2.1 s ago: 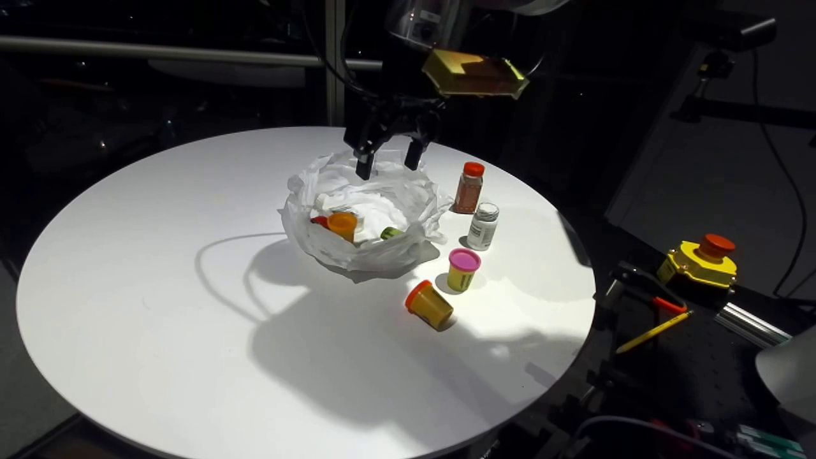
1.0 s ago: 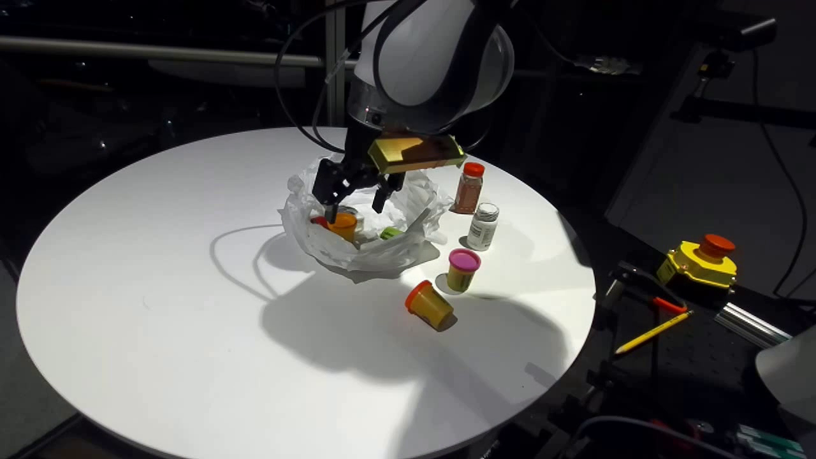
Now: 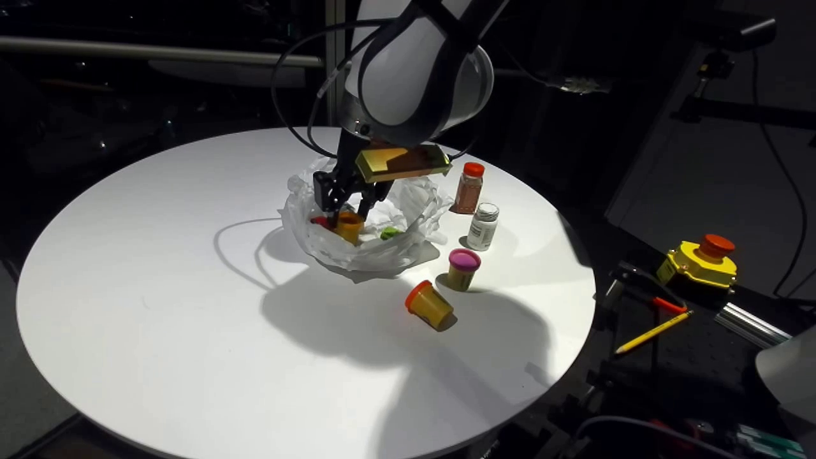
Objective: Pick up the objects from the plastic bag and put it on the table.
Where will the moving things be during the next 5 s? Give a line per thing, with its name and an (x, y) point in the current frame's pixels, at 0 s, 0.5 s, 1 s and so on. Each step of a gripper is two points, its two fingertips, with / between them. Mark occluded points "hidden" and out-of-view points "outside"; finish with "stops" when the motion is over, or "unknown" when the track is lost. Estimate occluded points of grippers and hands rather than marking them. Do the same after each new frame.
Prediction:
yellow Play-Doh tub with orange lid: (348, 229) (349, 225) (366, 209) (376, 229) (382, 263) (388, 297) stops
gripper: (360, 218)/(332, 225) (357, 215)/(333, 221) (373, 185)/(347, 193) (392, 226)/(366, 247) (390, 250)/(369, 274) (388, 266)/(366, 293) (384, 190)/(339, 218) (395, 153)/(352, 165) (389, 183)/(351, 196) (374, 189)/(337, 203) (361, 184)/(324, 195)

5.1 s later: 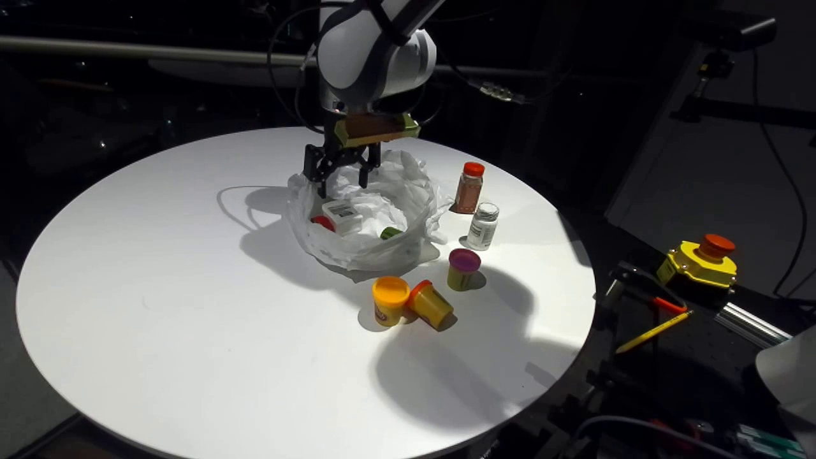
white bottle with barcode: (338, 214) (339, 214) (343, 214) (348, 209) (348, 229) (346, 263) (344, 297) (331, 317) stops
gripper: (361, 186)/(324, 196) (353, 195)/(317, 204) (341, 203)/(326, 207) (342, 200)/(327, 203) (351, 181)/(335, 184) (329, 204)/(309, 211) (327, 281)/(309, 292) (314, 279)/(287, 294) (327, 200)/(277, 216) (365, 179)/(322, 190) (382, 188)/(341, 199)

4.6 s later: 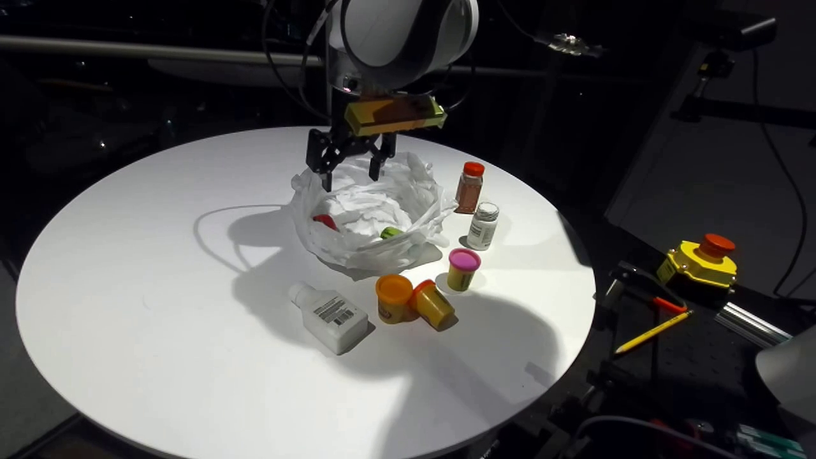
red toy strawberry: (324, 226) (324, 226) (324, 226) (324, 226) (324, 226) (324, 226) (324, 226) (323, 226) (326, 224) (332, 214) (334, 193)
gripper: (371, 178)/(329, 189) (382, 190)/(342, 202) (383, 191)/(344, 203) (366, 197)/(324, 202) (366, 197)/(325, 202) (364, 209)/(322, 216) (363, 204)/(321, 210) (357, 217)/(316, 225) (346, 227)/(313, 235) (343, 222)/(320, 226) (349, 197)/(322, 202)

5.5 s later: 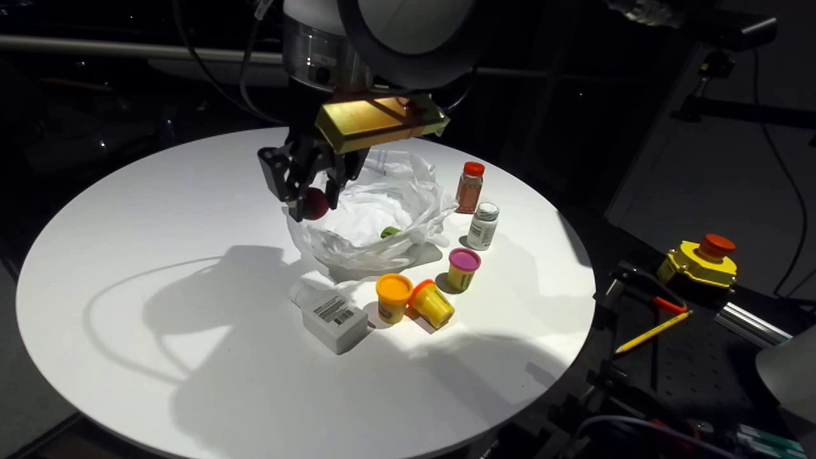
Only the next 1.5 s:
red toy strawberry: (312, 204) (297, 245) (279, 263) (276, 264)
gripper: (329, 205)/(298, 216) (312, 246)/(286, 259) (293, 258)/(264, 273) (309, 203)/(260, 226)

